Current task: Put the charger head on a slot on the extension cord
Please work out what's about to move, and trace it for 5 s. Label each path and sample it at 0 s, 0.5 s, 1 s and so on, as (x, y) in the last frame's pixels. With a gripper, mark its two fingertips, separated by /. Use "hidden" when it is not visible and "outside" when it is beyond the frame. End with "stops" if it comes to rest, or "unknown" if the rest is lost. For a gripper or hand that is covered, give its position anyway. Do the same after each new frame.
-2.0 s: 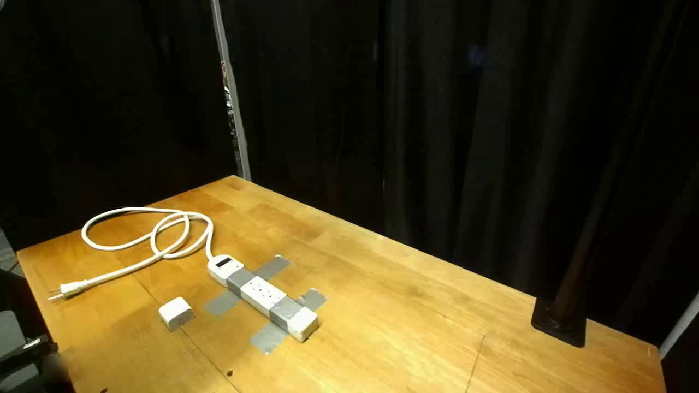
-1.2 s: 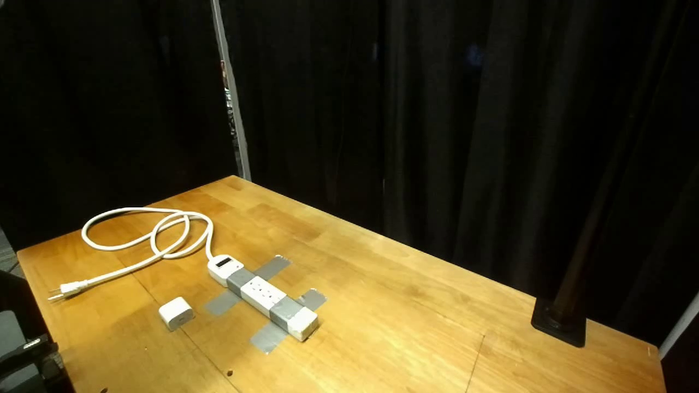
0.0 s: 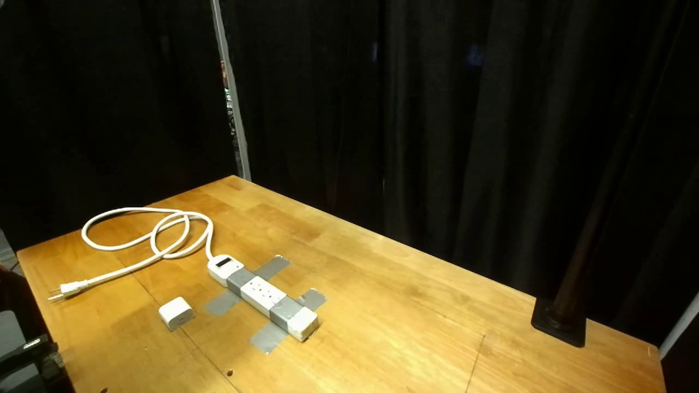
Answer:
gripper: outside outside outside outside (42, 274)/outside (102, 284)/(26, 279) (124, 275)/(53, 274) (124, 274)/(54, 274) (159, 249)/(99, 254) (186, 256)/(130, 271) (199, 268)/(146, 287)

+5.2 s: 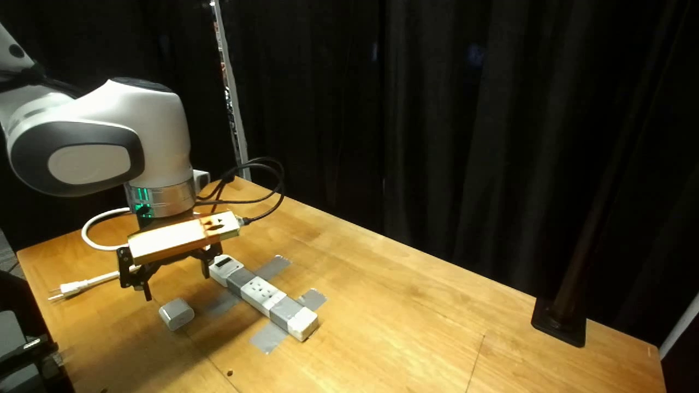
white charger head: (176, 313) (176, 313) (176, 313) (174, 314) (173, 314) (207, 289) (257, 246) (288, 227) (297, 231) (316, 226) (346, 224)
gripper: (204, 276)/(151, 296) (206, 299)/(152, 322) (195, 314)/(139, 337) (190, 314)/(150, 332) (187, 313)/(161, 326) (214, 296)/(190, 309) (271, 243)/(250, 257) (306, 223)/(284, 239) (311, 229)/(289, 246) (331, 217)/(314, 237) (360, 218)/(350, 244)

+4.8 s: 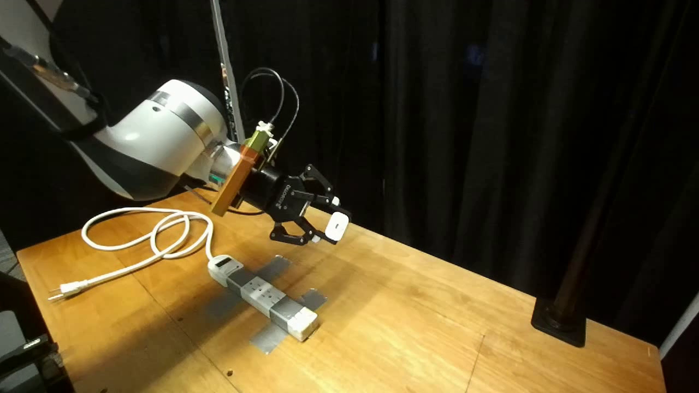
white charger head: (337, 226) (358, 220) (354, 207) (350, 232) (342, 284) (309, 295) (308, 300) (310, 306) (316, 310) (317, 316) (316, 319)
gripper: (350, 216)/(338, 240) (367, 206)/(362, 235) (361, 191)/(359, 222) (362, 207)/(359, 237) (359, 268)/(342, 302) (328, 283)/(306, 308) (323, 293)/(304, 309) (325, 299)/(306, 314) (331, 304)/(314, 321) (333, 309)/(317, 327) (332, 312)/(315, 330)

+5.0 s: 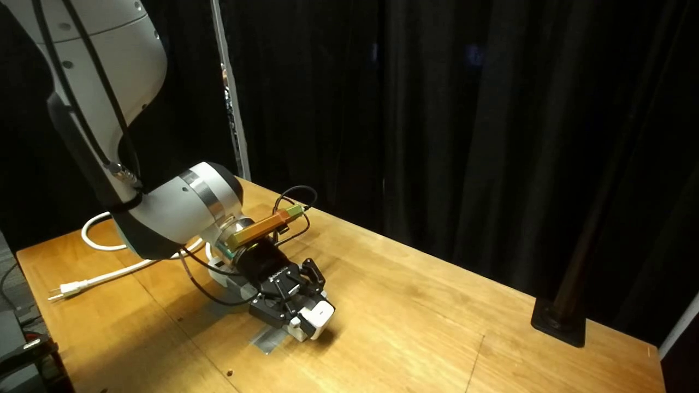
white charger head: (316, 319) (310, 321) (305, 322) (295, 316) (281, 300) (282, 275) (276, 269) (269, 264) (262, 259) (255, 259) (248, 263)
gripper: (332, 312)/(315, 330) (328, 315)/(311, 334) (322, 315)/(305, 335) (308, 306)/(292, 326) (292, 291)/(277, 311) (297, 267)/(283, 286) (300, 274)/(282, 290) (288, 262)/(271, 276) (271, 259)/(254, 274) (266, 258)/(249, 272) (265, 261)/(247, 275)

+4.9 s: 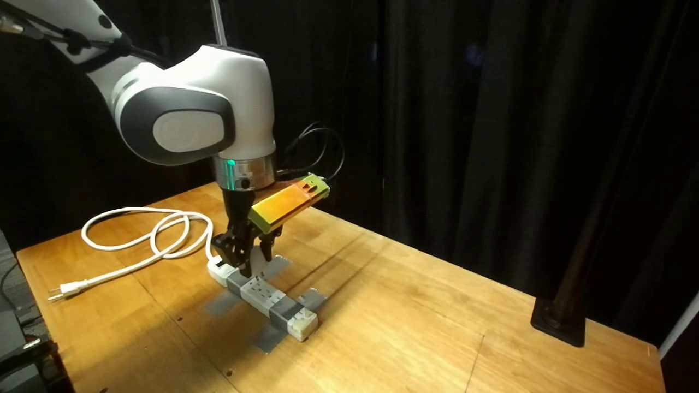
white charger head: (255, 262) (229, 265) (242, 247) (256, 251) (258, 269) (258, 274) stops
gripper: (265, 261)/(247, 275) (241, 266)/(221, 277) (248, 246)/(230, 256) (264, 253)/(246, 264) (268, 270)/(251, 281) (267, 271)/(249, 283) (265, 274)/(248, 287) (265, 275)/(248, 288) (261, 278)/(238, 297) (261, 277)/(230, 306) (271, 244)/(247, 274)

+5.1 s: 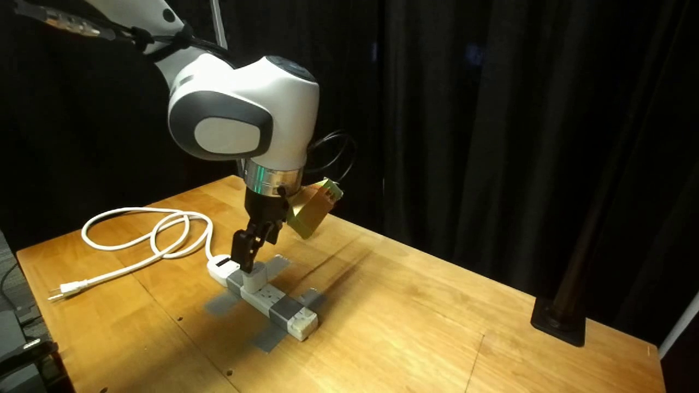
gripper: (270, 244)/(247, 271) (263, 259)/(251, 266) (251, 257)/(249, 258) (256, 263)/(254, 264) (255, 270)/(253, 272) (255, 271)/(253, 273) (254, 272)/(253, 274) (252, 272)/(251, 274) (250, 272)/(248, 274) (249, 272)/(247, 275) (236, 283)/(219, 305)

